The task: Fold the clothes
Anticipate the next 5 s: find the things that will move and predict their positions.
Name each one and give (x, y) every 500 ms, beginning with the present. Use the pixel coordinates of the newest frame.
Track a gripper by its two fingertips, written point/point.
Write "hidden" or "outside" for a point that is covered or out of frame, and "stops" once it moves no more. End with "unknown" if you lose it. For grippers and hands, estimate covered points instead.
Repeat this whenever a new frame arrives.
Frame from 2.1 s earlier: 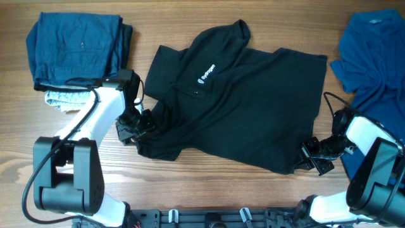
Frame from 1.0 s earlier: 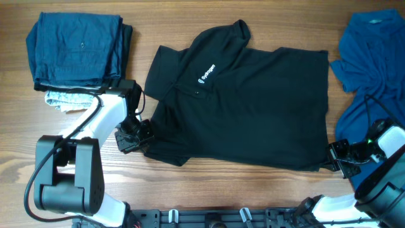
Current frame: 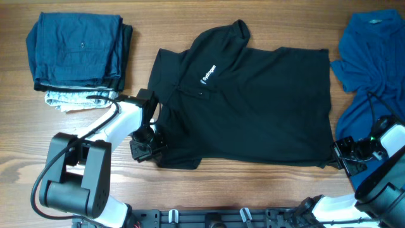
robot's left gripper: (159, 161)/(159, 160) (156, 164)/(160, 163) (155, 167)/(161, 164) (152, 133)/(157, 131) (176, 9)/(176, 9) (204, 20)/(208, 20) (203, 26)/(214, 29) (206, 28)/(214, 31) (202, 29)/(202, 29) (169, 25)/(178, 26) (200, 12)/(212, 13)
robot's right gripper: (328, 162)/(328, 163) (328, 161)/(330, 165) (333, 141)/(346, 167) (324, 125)/(339, 151) (329, 112)/(342, 138) (342, 95)/(353, 121) (345, 92)/(356, 117) stops

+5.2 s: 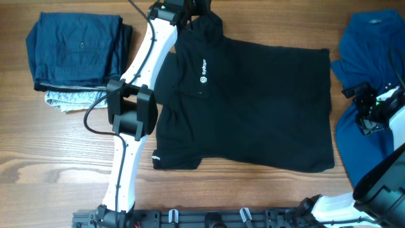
robot's left gripper: outside (202, 17)/(213, 16) (201, 16)/(210, 15) (201, 14)/(204, 14) (186, 23)/(203, 22) (204, 23)/(214, 24) (197, 26)/(206, 27) (199, 25)/(209, 26) (204, 24)/(204, 24) (196, 21)/(196, 21) (189, 23)/(191, 23)

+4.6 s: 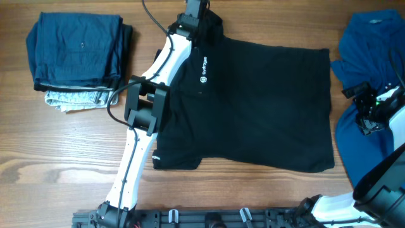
robot's left gripper: (195, 19)/(195, 19) (182, 23)/(193, 24) (197, 17)/(207, 17) (213, 32)/(220, 32) (215, 25)/(225, 25) (122, 35)/(147, 24) (102, 48)/(133, 35) (121, 73)/(149, 61) (136, 112)/(161, 104) (147, 159)/(171, 152) (161, 164)/(161, 164)
robot's right gripper: (345, 91)/(356, 117) (345, 91)/(356, 117) (345, 91)/(356, 117) (345, 91)/(356, 117) (345, 91)/(356, 117) (347, 89)/(357, 115) (333, 128)/(339, 139) (326, 157)/(332, 173) (326, 164)/(327, 168) stops

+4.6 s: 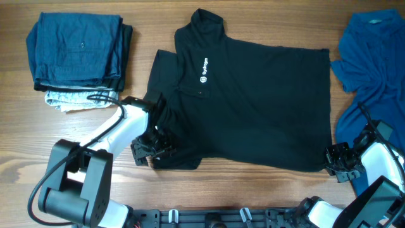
black polo shirt: (241, 100) (241, 92) (242, 84) (242, 77) stops
robot's left gripper: (148, 163)/(170, 155) (160, 163)/(160, 163) (161, 123)/(161, 123) (171, 65)/(171, 65) (172, 70)/(172, 70) (163, 58)/(187, 55) (150, 93)/(166, 90) (143, 102)/(156, 99) (152, 102)/(154, 101) stops
robot's right gripper: (326, 164)/(327, 167) (328, 165)/(329, 166) (335, 139)/(335, 139) (321, 104)/(321, 104) (326, 97)/(326, 97) (320, 78)/(337, 96) (309, 114)/(324, 127) (309, 114)/(325, 126) (309, 114)/(326, 128) (329, 107)/(347, 121) (322, 116)/(331, 121)

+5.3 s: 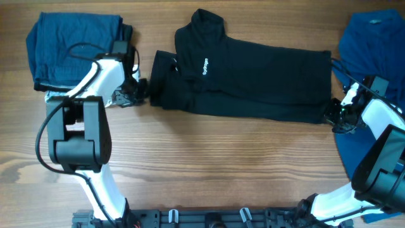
black polo shirt: (241, 76) (241, 76) (241, 76) (235, 78) (230, 80) stops
robot's left gripper: (141, 104)/(141, 104) (144, 100)/(158, 97) (151, 100)/(161, 100) (141, 102)/(141, 102) (134, 107)/(134, 107) (143, 83)/(146, 82) (160, 84)/(161, 83) (163, 89)/(163, 89) stops
robot's right gripper: (327, 118)/(327, 118) (327, 117)/(328, 118) (327, 117)/(329, 118) (327, 118)/(329, 118) (323, 117)/(327, 119) (307, 89)/(312, 91) (268, 100)/(268, 100) (266, 105)/(266, 105) (267, 103)/(268, 103) (274, 89)/(276, 89) (284, 78)/(301, 80)

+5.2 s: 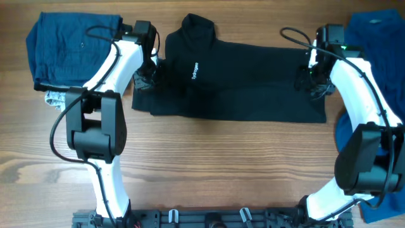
robot's left gripper: (160, 89)/(161, 88) (187, 92)/(189, 92) (179, 92)/(181, 92) (187, 91)/(193, 95) (181, 87)/(188, 92) (186, 88)/(186, 88) (190, 69)/(192, 71) (177, 82)/(187, 90) (185, 80)/(187, 82) (187, 70)/(190, 72) (189, 73)/(197, 78)
robot's right gripper: (296, 84)/(314, 88) (301, 69)/(331, 77) (301, 65)/(331, 73) stops

